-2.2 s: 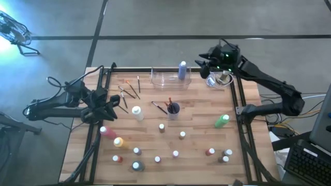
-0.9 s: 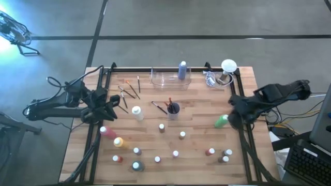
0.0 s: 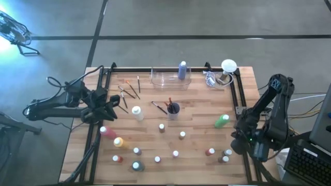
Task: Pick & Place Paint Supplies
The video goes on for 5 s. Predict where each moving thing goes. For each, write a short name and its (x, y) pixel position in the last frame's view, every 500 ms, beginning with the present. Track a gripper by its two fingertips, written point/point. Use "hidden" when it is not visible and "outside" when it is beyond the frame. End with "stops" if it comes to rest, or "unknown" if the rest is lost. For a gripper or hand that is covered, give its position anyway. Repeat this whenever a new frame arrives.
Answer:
green paint bottle: (222, 121) (222, 121) (222, 121) (222, 121) (222, 121) (222, 121) (221, 122) (219, 120) (215, 108) (208, 94) (192, 78)
robot's right gripper: (232, 135)/(233, 134) (227, 130)/(230, 126) (226, 125)/(231, 120) (224, 122)/(229, 117) (222, 119)/(227, 115) (223, 118)/(226, 116) (223, 119)/(226, 116) (221, 117)/(224, 115) (217, 106)/(220, 102) (208, 94)/(211, 90) (193, 76)/(196, 72)

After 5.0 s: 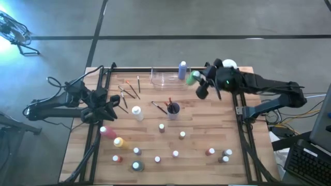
green paint bottle: (192, 78) (178, 72) (173, 67) (174, 68) (175, 69) stops
robot's right gripper: (193, 76)/(196, 72) (179, 68)/(181, 64) (171, 62)/(173, 59) (172, 62)/(174, 59) (174, 66)/(175, 63) (174, 66)/(177, 62) (174, 66)/(177, 61) (176, 59)/(179, 55) (182, 60)/(184, 57) (191, 68)/(192, 67) (209, 85)/(209, 85)

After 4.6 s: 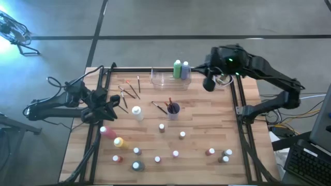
robot's left gripper: (118, 118)/(114, 120) (118, 118)/(114, 120) (118, 118)/(114, 120) (118, 118)/(114, 120) (117, 118)/(114, 120) (117, 118)/(114, 120) (118, 118)/(115, 119) (126, 109)/(124, 111) (140, 92)/(140, 94) (135, 80)/(137, 83) (131, 79)/(134, 83)
robot's right gripper: (196, 70)/(196, 70) (212, 87)/(212, 87) (220, 95)/(220, 95) (226, 95)/(226, 95) stops

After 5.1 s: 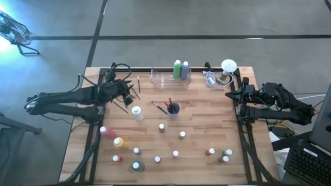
robot's left gripper: (131, 80)/(133, 84) (125, 80)/(127, 84) (130, 70)/(134, 73) (138, 69)/(143, 71) (133, 71)/(139, 73) (133, 72)/(140, 74) (127, 79)/(134, 82) (126, 79)/(133, 80) stops

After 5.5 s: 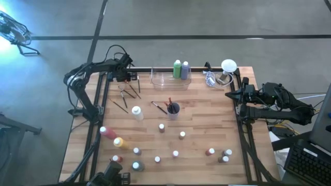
thin orange-tipped paintbrush: (133, 90) (133, 90) (132, 91) (130, 90) (131, 85) (143, 78) (158, 84) (169, 97) (175, 103) (176, 105) (176, 107)
robot's left gripper: (128, 79)/(131, 79) (129, 79)/(130, 79) (131, 78)/(131, 78) (131, 72)/(131, 72) (133, 70)/(133, 70) (143, 58)/(143, 58) (157, 70)/(157, 70) (169, 88)/(169, 88) (177, 93)/(177, 93) (181, 98)/(181, 98) (180, 101)/(180, 101)

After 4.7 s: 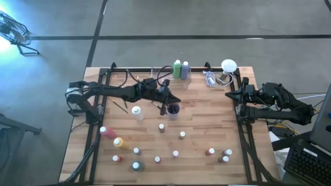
robot's left gripper: (180, 100)/(180, 100) (180, 102)/(180, 102) (180, 97)/(179, 101) (156, 73)/(158, 77) (141, 75)/(144, 78) (151, 87)/(152, 91) (155, 93)/(155, 97) (154, 96)/(155, 100) (155, 99)/(155, 102) stops

